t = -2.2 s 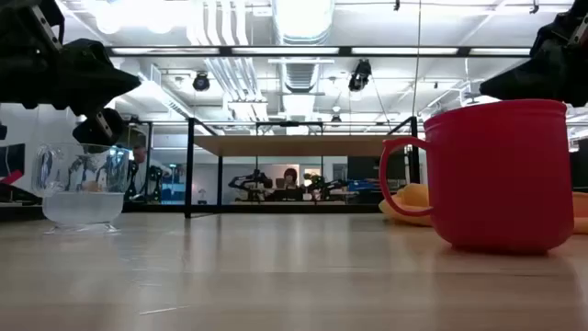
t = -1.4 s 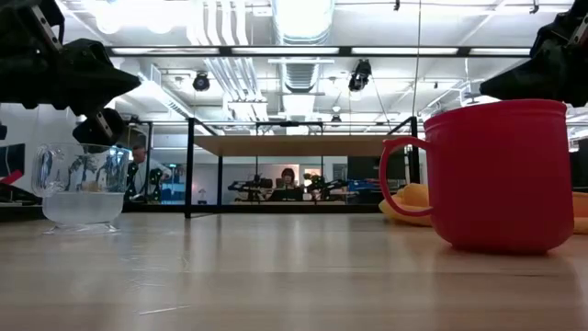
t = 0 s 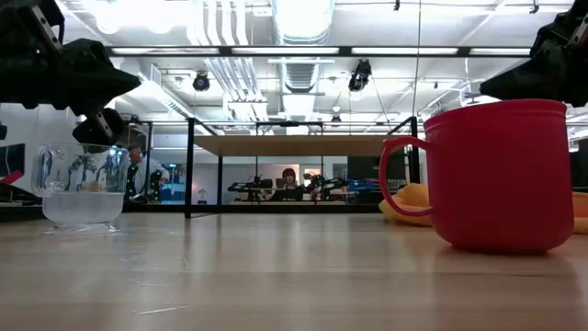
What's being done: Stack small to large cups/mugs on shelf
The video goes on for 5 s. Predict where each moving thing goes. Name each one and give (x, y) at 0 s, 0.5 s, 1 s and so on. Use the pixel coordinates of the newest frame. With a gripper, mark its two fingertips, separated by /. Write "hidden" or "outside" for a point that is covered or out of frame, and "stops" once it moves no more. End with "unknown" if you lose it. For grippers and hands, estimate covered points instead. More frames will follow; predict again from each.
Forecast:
robot's left gripper: (132, 92)/(132, 92) (132, 92)/(132, 92) (132, 92)/(132, 92) (131, 95)/(131, 95) (132, 97)/(132, 97) (142, 59)/(142, 59) outside (150, 10)/(150, 10) (119, 78)/(118, 74) (109, 129)/(107, 125) (97, 149)/(94, 144)
robot's right gripper: (480, 90)/(480, 90) (480, 90)/(480, 90) (480, 90)/(480, 90) (476, 89)/(476, 89) (475, 89)/(475, 89) (475, 62)/(475, 62) outside outside outside outside outside

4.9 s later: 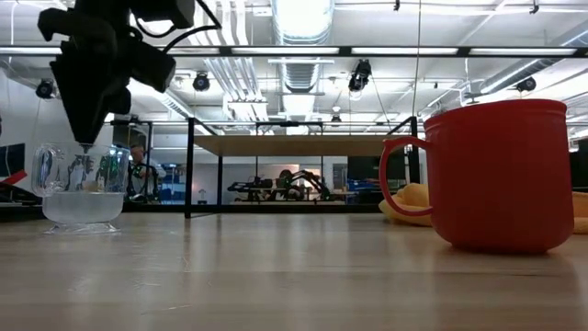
clear glass mug: (83, 188) (84, 188) (84, 188) (84, 188) (89, 183) (131, 138) (220, 47) (234, 81) (228, 109) (232, 114) (232, 120)
robot's left gripper: (87, 146)/(84, 142) (86, 163)/(83, 159) (109, 151)/(107, 148) (111, 159)/(108, 157) (113, 175)/(110, 174) (139, 121)/(139, 121) (211, 34)/(211, 34) (221, 77)/(221, 77) (225, 101)/(225, 101) stops

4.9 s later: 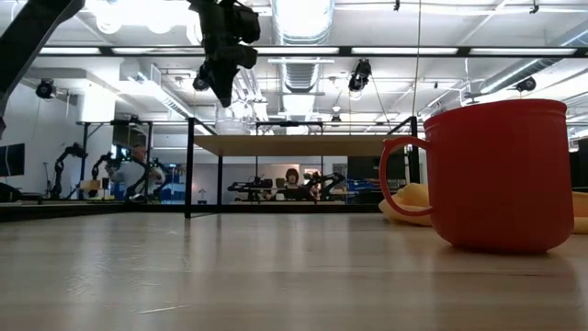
robot's left gripper: (227, 104)/(228, 103) (229, 88)/(230, 87) (219, 7)/(220, 0) outside (352, 16)/(355, 2) (356, 2)/outside (371, 13)/outside (352, 78)/(350, 66) (382, 92)/(381, 81) (395, 125)/(397, 116) (401, 125)/(403, 117)
robot's right gripper: outside outside outside outside outside (512, 20)/(511, 31) (509, 27)/(512, 38) (502, 20)/(507, 32) (500, 15)/(505, 28) stops

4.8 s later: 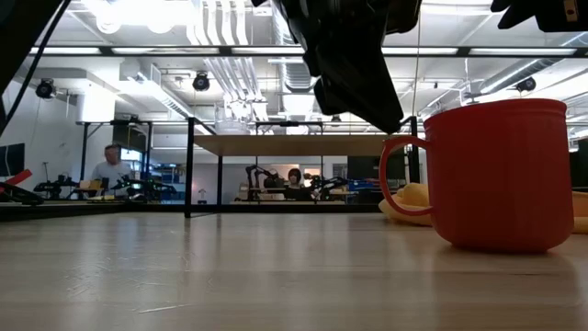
red mug: (492, 176) (492, 176) (510, 175) stops
robot's left gripper: (396, 127)/(398, 119) (397, 132)/(399, 124) (398, 144)/(400, 137) (417, 132)/(420, 123) (417, 131)/(420, 122) (426, 126)/(431, 113) (428, 127)/(437, 103) (426, 149)/(438, 128) stops

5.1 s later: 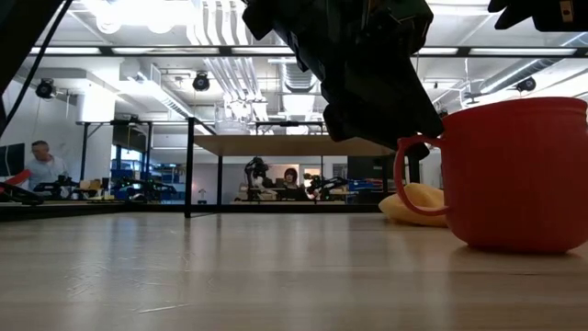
red mug: (511, 175) (511, 175) (500, 169) (396, 74) (299, 97) (298, 113) stops
robot's left gripper: (427, 151)/(439, 131) (429, 165)/(442, 149) (432, 157)/(434, 155) (358, 72)/(359, 70) (280, 82)/(281, 81) (276, 103)/(278, 102) (275, 105)/(278, 104) (275, 105)/(277, 103) (276, 99)/(278, 97) (274, 105)/(280, 101) (260, 65)/(265, 60)
robot's right gripper: (495, 15)/(500, 28) (495, 16)/(500, 28) (495, 16)/(500, 29) (482, 19)/(486, 31) (465, 31)/(470, 41) (456, 38)/(461, 48) (456, 38)/(461, 48) (456, 38)/(461, 48) (456, 38)/(461, 48) (456, 38)/(461, 48) (446, 23)/(450, 35)

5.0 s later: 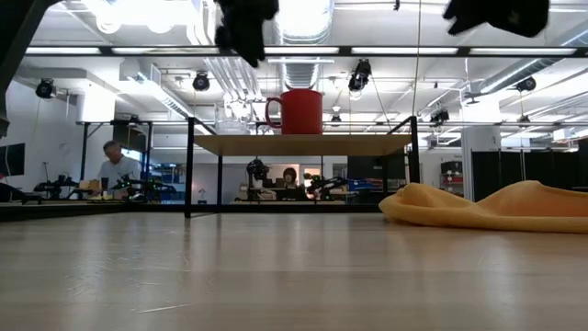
tall green cup: hidden hidden hidden hidden hidden hidden (7, 136) (164, 153) (264, 166) (269, 171) (267, 171)
robot's left gripper: (260, 65)/(265, 60) outside outside outside outside outside outside (223, 121)/(223, 121) (264, 133)/(264, 133) (268, 158)/(266, 155) (283, 141)/(281, 137)
robot's right gripper: (446, 23)/(450, 35) outside (386, 11)/(388, 23) (367, 43)/(371, 50) (366, 45)/(370, 52) (366, 45)/(370, 52) (367, 45)/(370, 52) (412, 45)/(412, 50) (420, 24)/(421, 29) stops

